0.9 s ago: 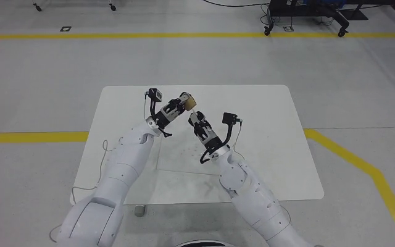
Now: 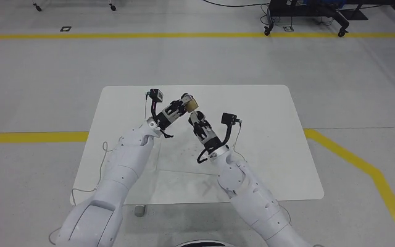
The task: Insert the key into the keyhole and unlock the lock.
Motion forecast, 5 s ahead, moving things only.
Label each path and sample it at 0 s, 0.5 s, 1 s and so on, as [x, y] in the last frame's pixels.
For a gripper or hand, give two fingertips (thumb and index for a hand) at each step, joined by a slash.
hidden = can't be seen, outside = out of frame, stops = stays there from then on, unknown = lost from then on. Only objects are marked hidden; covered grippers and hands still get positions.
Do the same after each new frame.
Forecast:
brass padlock: [190, 103] [191, 104] [190, 103] [189, 102] [186, 101] [183, 98] [185, 99] [187, 101] [187, 103] [187, 105] [186, 106]
small metal key: [195, 113] [196, 113] [195, 112] [193, 110] [191, 108] [189, 106] [191, 107] [194, 110] [193, 111] [194, 113] [194, 114]
robot's left gripper: [193, 96]/[192, 96] [194, 98]/[194, 97] [193, 97]/[192, 97] [190, 95]/[190, 95] [191, 96]/[191, 96] [186, 92]/[185, 92] [187, 92]/[187, 92] [188, 94]/[188, 94] [188, 96]/[188, 95] [187, 97]/[187, 97] [184, 97]/[184, 96]
robot's right gripper: [192, 113]/[192, 113] [192, 113]/[192, 113] [191, 112]/[197, 113] [194, 111]/[196, 112] [195, 111]/[195, 111] [192, 110]/[205, 114] [194, 110]/[198, 117] [196, 110]/[196, 113] stops

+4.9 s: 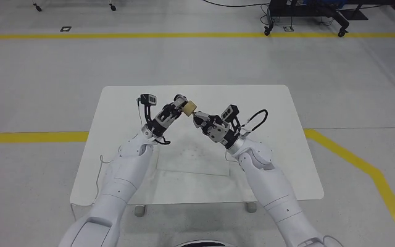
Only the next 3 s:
brass padlock: [187, 106] [184, 107] [188, 124] [192, 133] [196, 142] [199, 148] [199, 148]
small metal key: [194, 114] [192, 115] [185, 133] [194, 138] [203, 143] [209, 146] [209, 146]
robot's left gripper: [185, 97]/[185, 97] [184, 97]/[184, 97] [196, 112]/[196, 112] [202, 135]/[202, 135] [191, 139]/[205, 141] [170, 115]/[191, 120] [165, 109]/[186, 114]
robot's right gripper: [195, 113]/[195, 113] [198, 108]/[193, 116] [251, 99]/[224, 115] stops

